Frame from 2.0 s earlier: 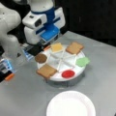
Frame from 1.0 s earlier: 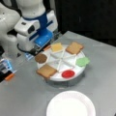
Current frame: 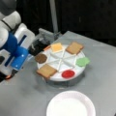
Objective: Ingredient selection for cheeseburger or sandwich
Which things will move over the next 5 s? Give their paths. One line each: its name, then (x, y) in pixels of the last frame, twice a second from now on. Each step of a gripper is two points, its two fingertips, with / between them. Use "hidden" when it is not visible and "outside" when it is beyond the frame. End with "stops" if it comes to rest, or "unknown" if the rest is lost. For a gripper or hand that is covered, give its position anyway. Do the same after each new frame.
robot gripper: (34, 49)/(22, 68) (35, 56)/(26, 75) (36, 59)/(31, 77) (37, 64)/(34, 82) (39, 67)/(36, 83) (42, 65)/(39, 82) (44, 65)/(41, 81) (45, 65)/(42, 81) (45, 65)/(42, 81) (45, 66)/(42, 79) (45, 68)/(43, 76)

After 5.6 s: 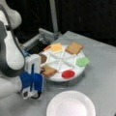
bread slice: (47, 71) (45, 72) (42, 72) (45, 74) (50, 82) (55, 91) (61, 101) (67, 105) (70, 106) (73, 108) (73, 108)
robot gripper: (45, 70)/(44, 73) (42, 71)/(41, 74) (39, 72)/(38, 75) (42, 73)/(41, 76) (47, 80)/(46, 84) (52, 89)/(51, 93) (57, 99)/(56, 102) (63, 103)/(62, 106) (66, 105)/(65, 108) (69, 106)/(68, 109) (70, 106)/(69, 110)

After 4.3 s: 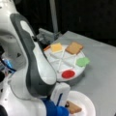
bread slice: (72, 107) (73, 108) (74, 108) (74, 110) (74, 111) stops
robot gripper: (69, 105)/(67, 109) (69, 106)/(68, 109) (70, 107)/(69, 110) (70, 106)/(68, 111) (70, 104)/(66, 114) (70, 102)/(64, 114) (68, 100)/(62, 114) (66, 96)/(59, 114) (66, 85)/(56, 104) (67, 67)/(54, 84) (65, 52)/(53, 66)

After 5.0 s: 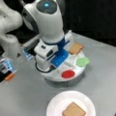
robot gripper: (65, 52)/(53, 66) (65, 49)/(53, 62) (67, 45)/(56, 57) (67, 46)/(56, 58) (66, 50)/(55, 62) (67, 51)/(56, 64) stops

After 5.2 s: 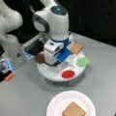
brown patty: (41, 59) (41, 59) (41, 59) (41, 59) (40, 61) (40, 65) (42, 69) (43, 70) (44, 71) (44, 72) (45, 72)
yellow cheese slice: hidden hidden hidden hidden hidden (49, 50) (45, 53) (44, 55) (44, 55) (43, 56) (43, 56)
bread slice: (74, 48) (74, 48) (74, 48) (74, 48) (72, 47) (67, 46) (63, 45) hidden hidden hidden hidden
green lettuce leaf: (83, 62) (83, 62) (83, 62) (83, 62) (83, 60) (81, 56) (79, 52) (78, 51) (77, 50) (77, 50) (76, 50)
red tomato slice: (68, 74) (68, 74) (68, 74) (68, 74) (71, 73) (76, 70) (80, 67) (81, 65) (81, 64) (82, 64) (82, 63)
robot gripper: (67, 52)/(57, 64) (67, 52)/(57, 64) (67, 52)/(57, 65) (67, 52)/(57, 65) (65, 52)/(58, 65) (63, 52)/(59, 66) (61, 51)/(60, 66) (60, 51)/(61, 66) (59, 52)/(63, 66) (59, 52)/(64, 66) (59, 52)/(65, 66)

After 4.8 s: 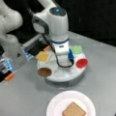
brown patty: (45, 72) (45, 72) (45, 72) (47, 74) (49, 75) (52, 75) stops
yellow cheese slice: (43, 56) (43, 56) (43, 57) (42, 59) (41, 60) (41, 62) stops
bread slice: hidden hidden (56, 47) (54, 48) (52, 49) (50, 49) (50, 49) (50, 49) (50, 49) (50, 49) hidden
green lettuce leaf: (76, 50) (76, 50) (76, 50) hidden hidden hidden (69, 47) stops
red tomato slice: (82, 63) (82, 63) (82, 63) (82, 61) (82, 59) (82, 57) stops
robot gripper: (59, 52)/(64, 66) (58, 52)/(66, 66) (58, 53)/(67, 66) (58, 54)/(67, 66) (58, 56)/(67, 66) (57, 55)/(65, 66) (54, 53)/(61, 64) (54, 51)/(59, 64) (54, 49)/(58, 62) (54, 48)/(54, 61) (54, 48)/(49, 62)

